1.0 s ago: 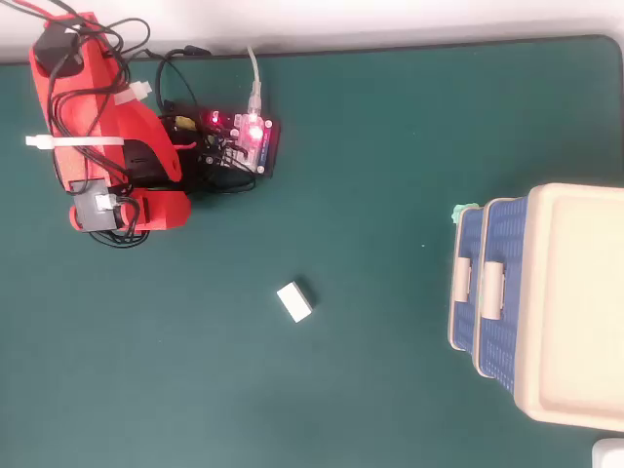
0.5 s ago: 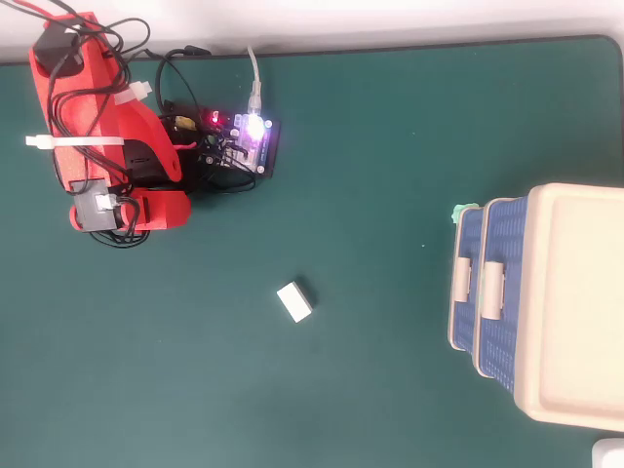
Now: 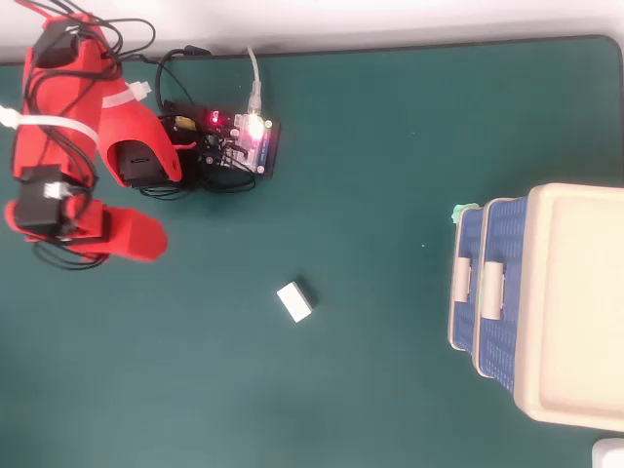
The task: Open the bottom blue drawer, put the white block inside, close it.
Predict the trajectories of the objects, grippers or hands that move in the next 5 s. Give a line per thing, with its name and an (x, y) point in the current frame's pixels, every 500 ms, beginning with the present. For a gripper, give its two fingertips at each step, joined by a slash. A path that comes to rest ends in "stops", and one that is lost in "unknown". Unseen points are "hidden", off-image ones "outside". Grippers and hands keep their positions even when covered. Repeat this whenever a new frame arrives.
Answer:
blue drawer with beige handle: (511, 287) (511, 287) (511, 287) (509, 286) (497, 285) (477, 283) (466, 282) stops
gripper: (124, 276)/(158, 275) (328, 279)/(353, 279) (408, 289)/(419, 283) (478, 290)/(486, 284) (481, 277)/(484, 276) (387, 263)/(387, 263) (325, 307)/(343, 304) (274, 339)/(300, 319) (295, 337)/(319, 319) (303, 326)/(323, 310) (317, 330)/(325, 323)

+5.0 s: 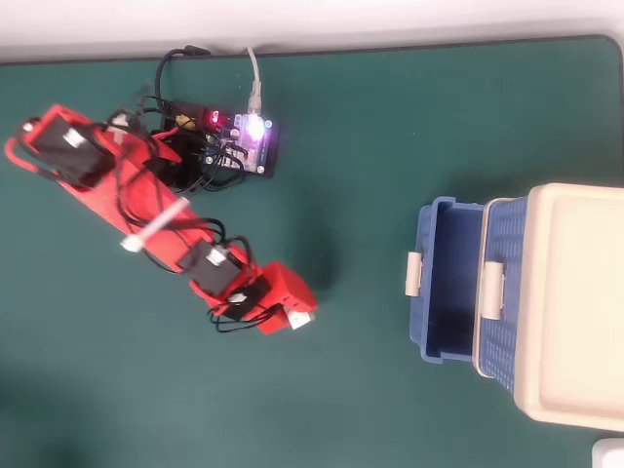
white block: (295, 309) (432, 309) (466, 282) (458, 259) (461, 260) (473, 260) hidden hidden hidden hidden hidden
blue drawer with beige handle: (466, 282) (466, 282) (466, 282) (466, 282) (470, 282) (487, 284) (504, 286) (511, 287) stops
gripper: (317, 330)/(325, 323) (474, 313)/(487, 312) (492, 296)/(509, 293) (437, 285)/(472, 280) (383, 284)/(417, 280) (443, 289)/(476, 282) (453, 310)/(489, 304) (210, 402)/(246, 408) (149, 269)/(180, 268) (146, 228)/(175, 229) (141, 225)/(170, 225)

